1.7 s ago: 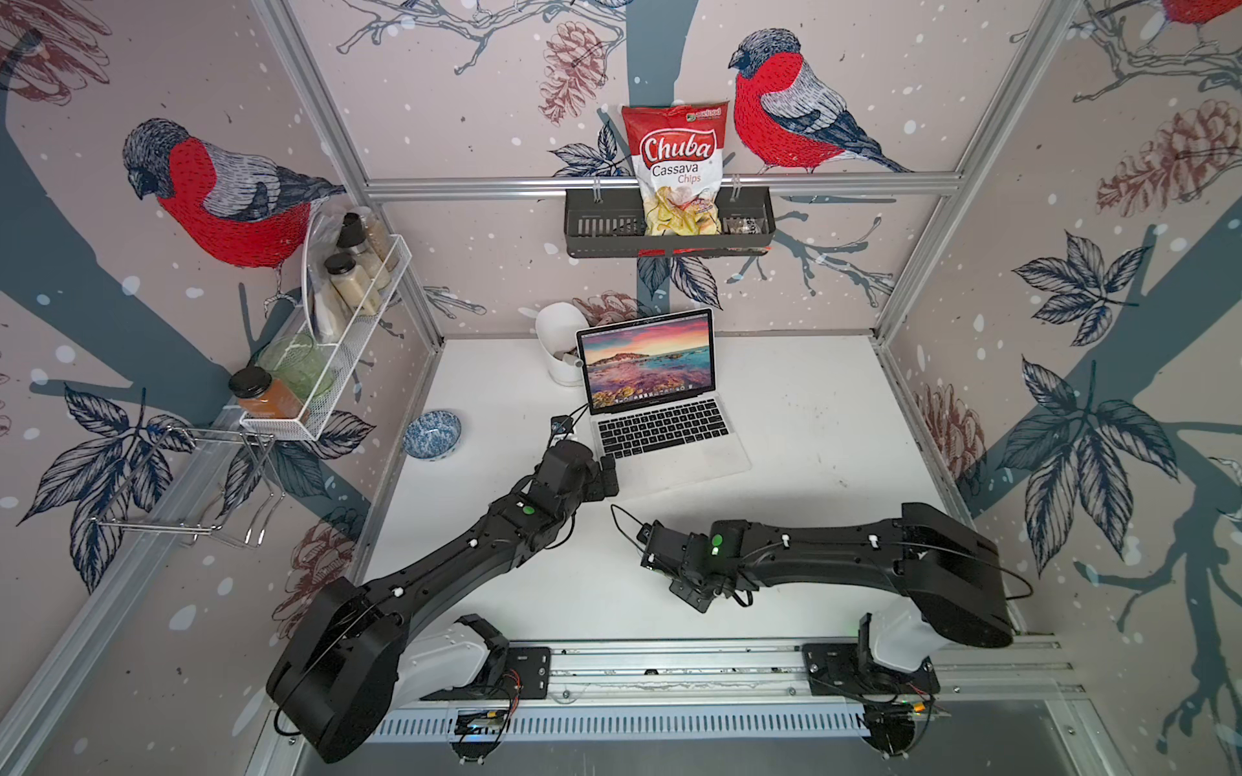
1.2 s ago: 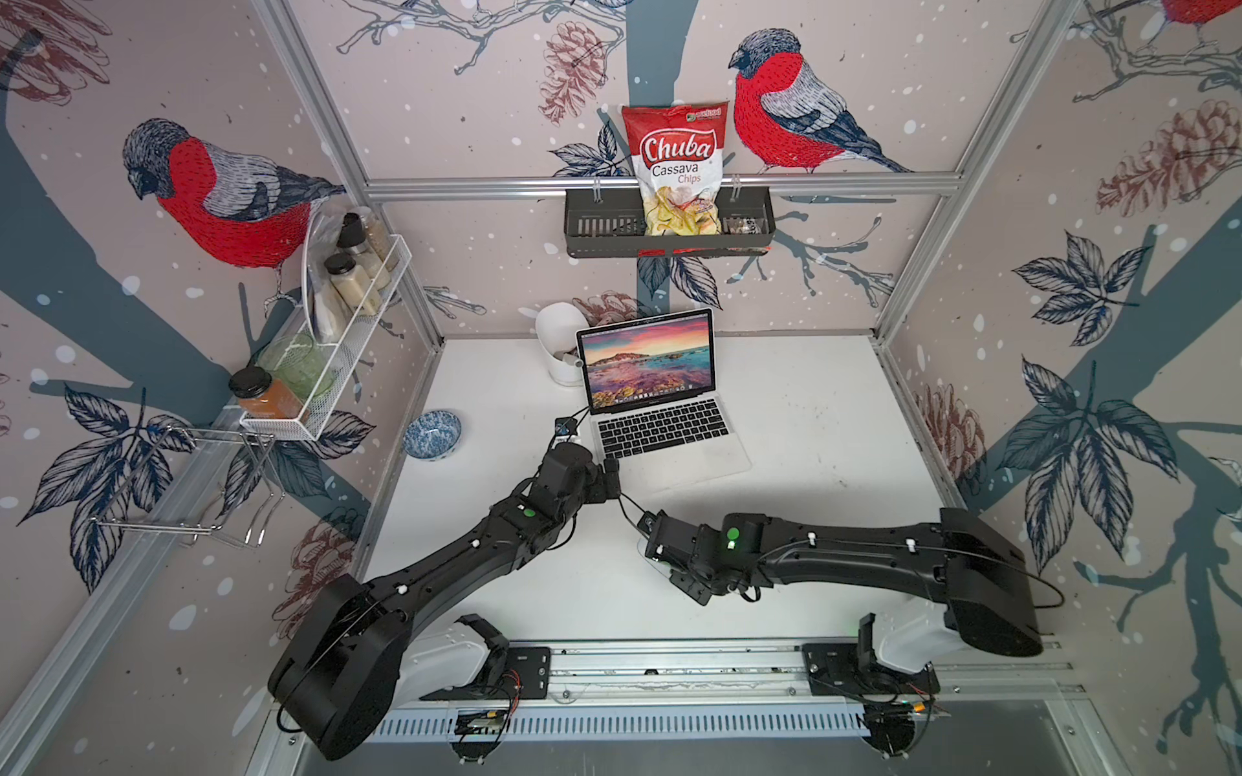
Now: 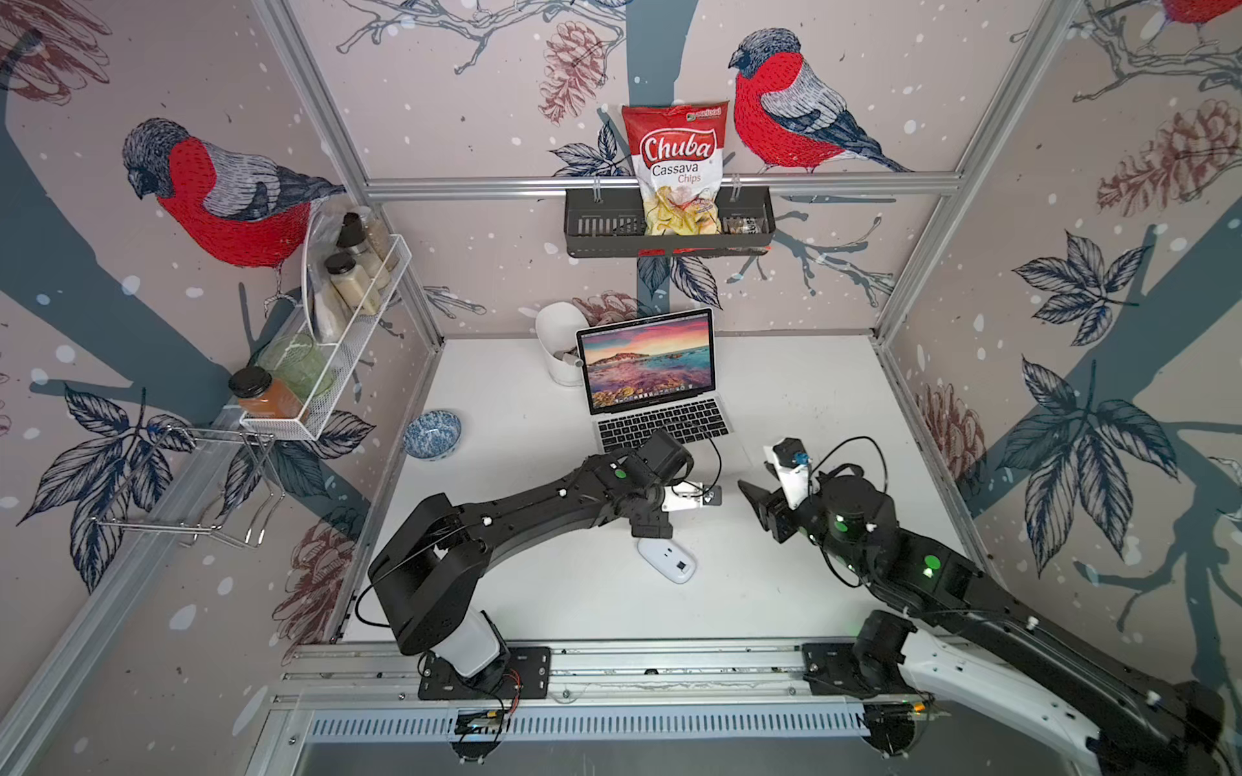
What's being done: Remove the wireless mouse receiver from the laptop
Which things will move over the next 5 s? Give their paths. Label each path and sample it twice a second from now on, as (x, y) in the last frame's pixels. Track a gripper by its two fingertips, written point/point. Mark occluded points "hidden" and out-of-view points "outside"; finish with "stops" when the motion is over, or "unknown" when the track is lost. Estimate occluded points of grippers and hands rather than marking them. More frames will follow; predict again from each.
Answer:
silver and white wireless mouse: (666, 555) (666, 556) (666, 559) (666, 562) (667, 563) (668, 563) (668, 565) (670, 565) (675, 558) (683, 543) (689, 534)
robot's left gripper: (668, 471)/(667, 521) (652, 502)/(638, 551) (667, 518)/(649, 566) (668, 531)/(650, 578) (673, 536)/(657, 580) (667, 539)/(655, 581) (660, 536)/(651, 577) (661, 545)/(655, 575) (665, 543)/(660, 572) (672, 528)/(671, 557) (679, 518)/(680, 547)
robot's right gripper: (741, 483)/(766, 465) (756, 468)/(784, 452) (760, 465)/(789, 451) (761, 465)/(790, 451) (762, 464)/(791, 451) (762, 464)/(791, 451) (762, 465)/(790, 451) (762, 466)/(789, 453) (756, 474)/(774, 467) (755, 505)/(756, 505) (755, 516)/(762, 518)

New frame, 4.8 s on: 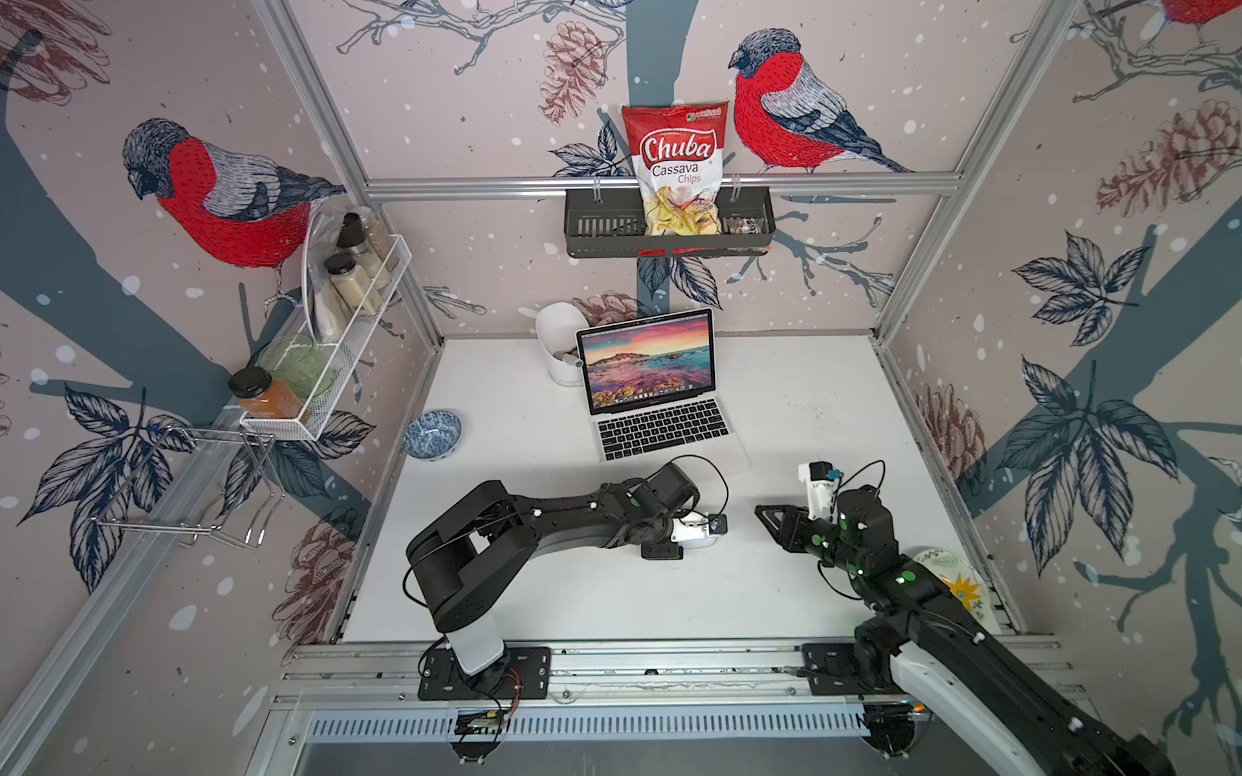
robot's right gripper: (758, 509)/(767, 511) (748, 513)/(755, 514) (726, 511)/(733, 510) (715, 523)/(721, 521) (714, 528)/(720, 526) (714, 525)/(720, 524) (715, 525)/(720, 524) (713, 524)/(717, 523) (712, 523)/(716, 522) (712, 518)/(716, 518) (726, 518)/(730, 517)

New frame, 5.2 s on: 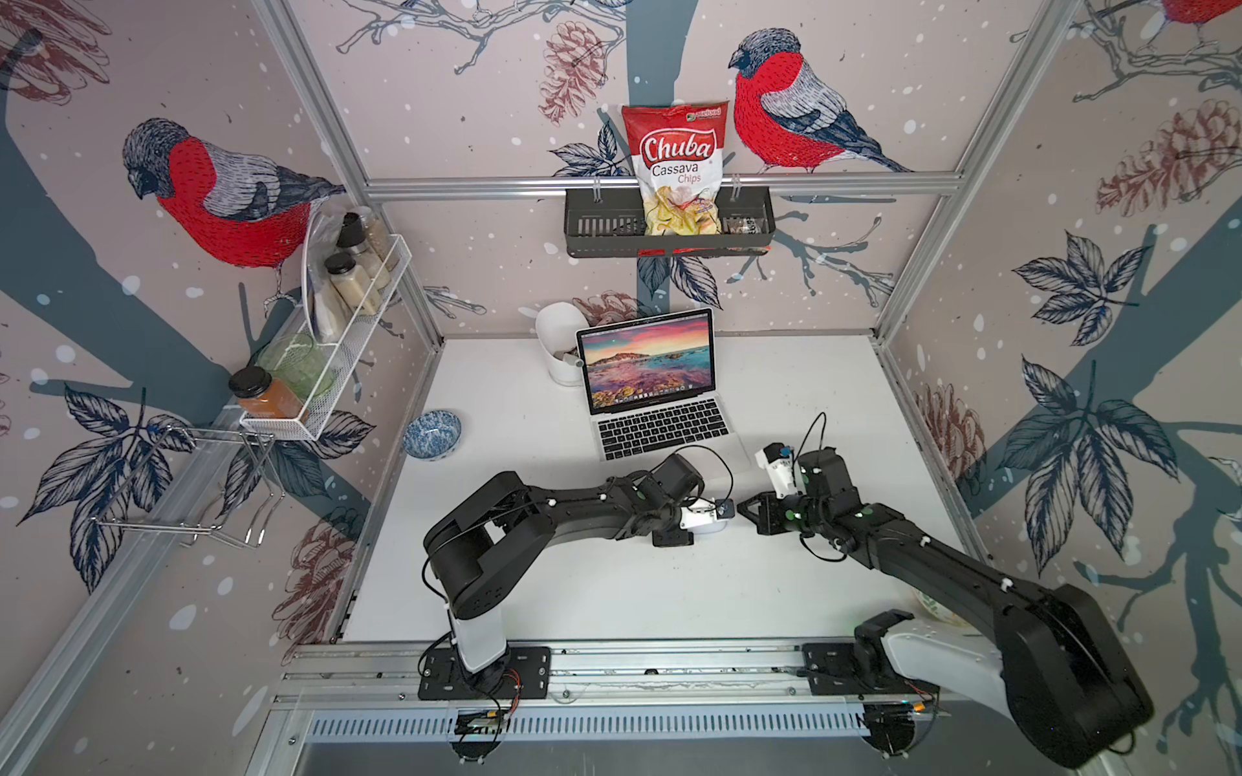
silver and white wireless mouse: (697, 524) (699, 524) (701, 524) (701, 524) (700, 524) (692, 527) (682, 512) (680, 497) (695, 497) (699, 516) (699, 521)
robot's left gripper: (685, 511)/(687, 540) (688, 511)/(690, 540) (689, 512)/(691, 540) (689, 512)/(691, 540) (689, 511)/(691, 540) (679, 518)/(681, 547) (669, 494)/(674, 522) (668, 479)/(678, 506) (680, 491)/(691, 517) (685, 510)/(695, 535) (689, 518)/(698, 545)
robot's right gripper: (739, 509)/(740, 509) (724, 515)/(725, 515) (718, 516)/(718, 516) (717, 516)/(718, 516) (729, 489)/(736, 487) (794, 446)/(813, 442) (719, 515)/(737, 489) (718, 558)/(733, 513) (710, 558)/(718, 511) (705, 544)/(712, 502) (704, 529)/(708, 507)

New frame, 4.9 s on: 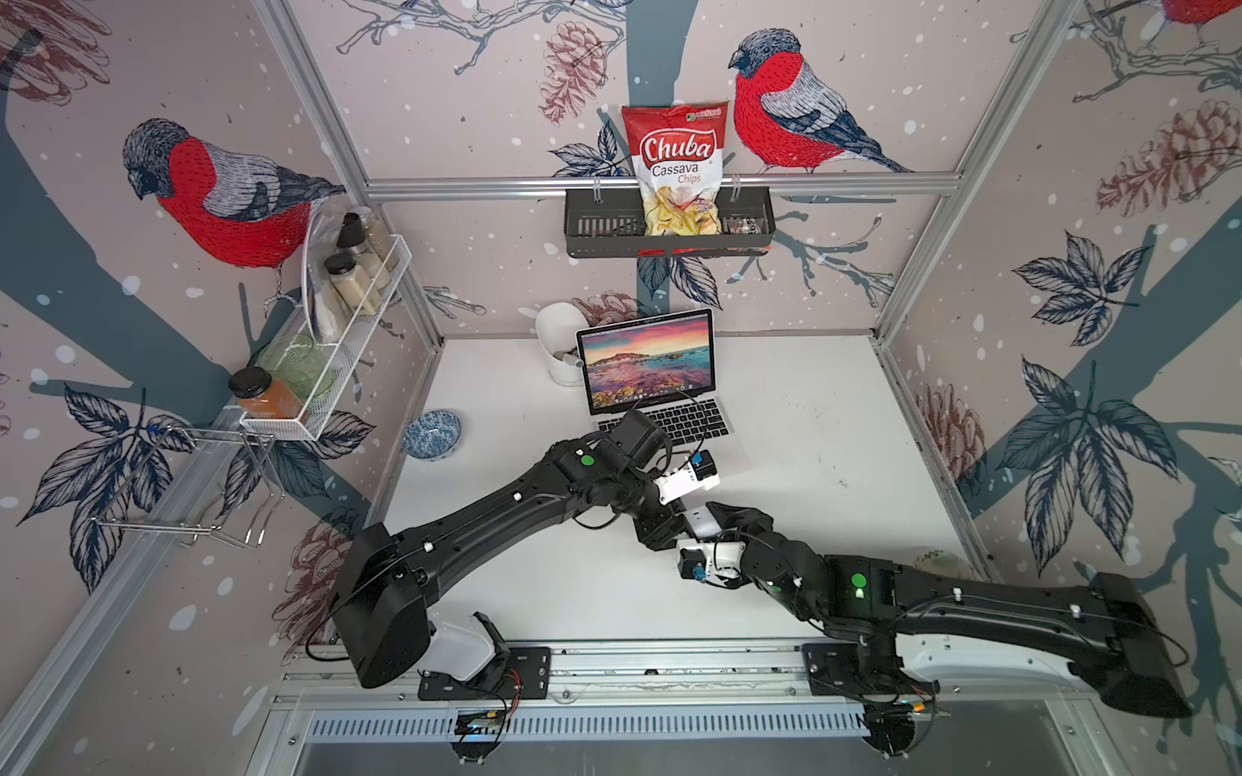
silver and white wireless mouse: (699, 520) (699, 521) (710, 500) (761, 427) (783, 420) (785, 453) stops
robot's left gripper: (687, 515)/(697, 542) (690, 515)/(700, 544) (651, 463)/(680, 506) (558, 436)/(611, 445) (557, 445)/(608, 446) (562, 445)/(613, 448) (568, 446)/(618, 451) (571, 449)/(620, 455) (567, 448)/(617, 453) (530, 452)/(577, 441) (548, 456)/(588, 447)
robot's right gripper: (705, 532)/(710, 504) (706, 526)/(708, 515) (715, 516)/(719, 504) (767, 436)/(776, 433) (777, 428)/(783, 429) (779, 472)/(785, 474) (779, 465)/(786, 468) (773, 451)/(806, 461) (779, 428)/(827, 428) (780, 398)/(793, 398) (748, 418)/(757, 417)

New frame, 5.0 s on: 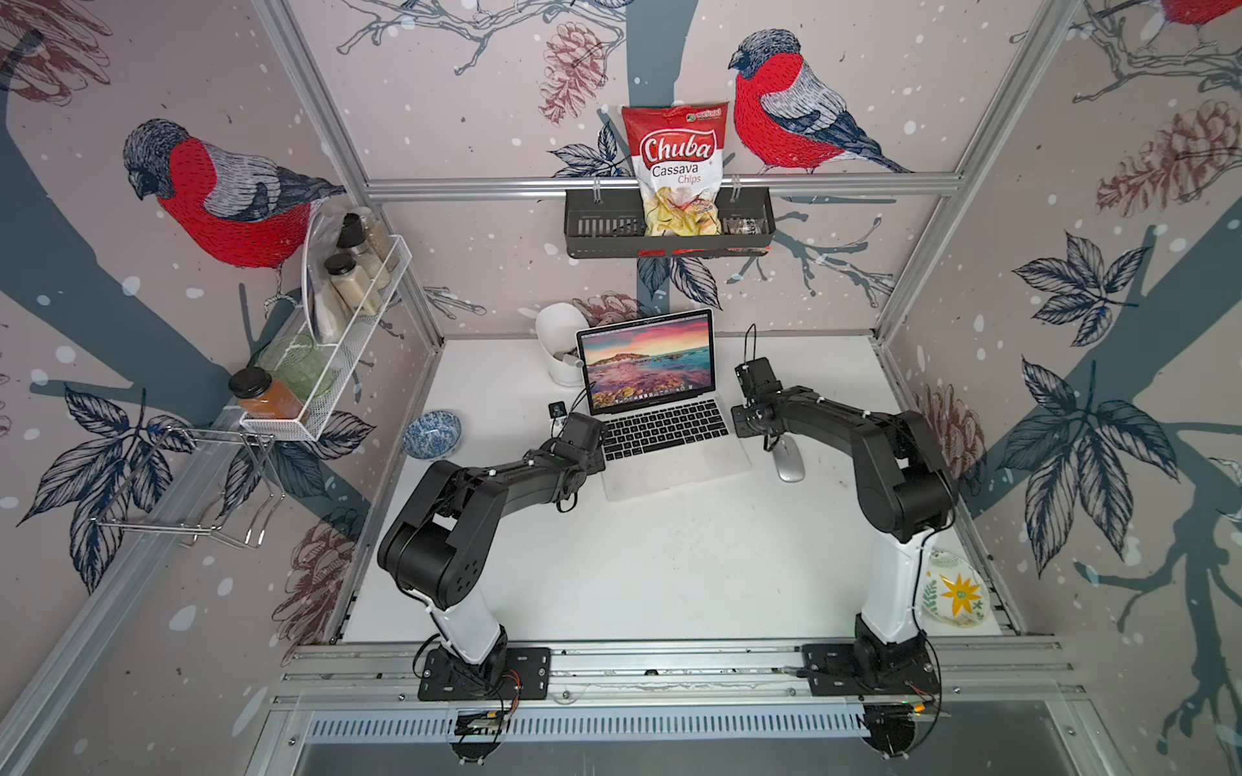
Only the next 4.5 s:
robot's left gripper: (548, 457)/(588, 449) (553, 460)/(591, 452) (555, 456)/(592, 449) (559, 451)/(595, 444) (559, 453)/(595, 445) (562, 436)/(606, 432) (469, 430)/(518, 410) (469, 449)/(515, 438) (481, 433)/(527, 430) (483, 433)/(528, 430)
robot's right gripper: (747, 421)/(756, 419) (739, 431)/(747, 429) (736, 445)/(744, 443) (739, 455)/(746, 453) (739, 456)/(747, 453) (748, 456)/(760, 453) (819, 419)/(871, 430) (832, 441)/(882, 456) (831, 427)/(880, 440) (828, 427)/(877, 439)

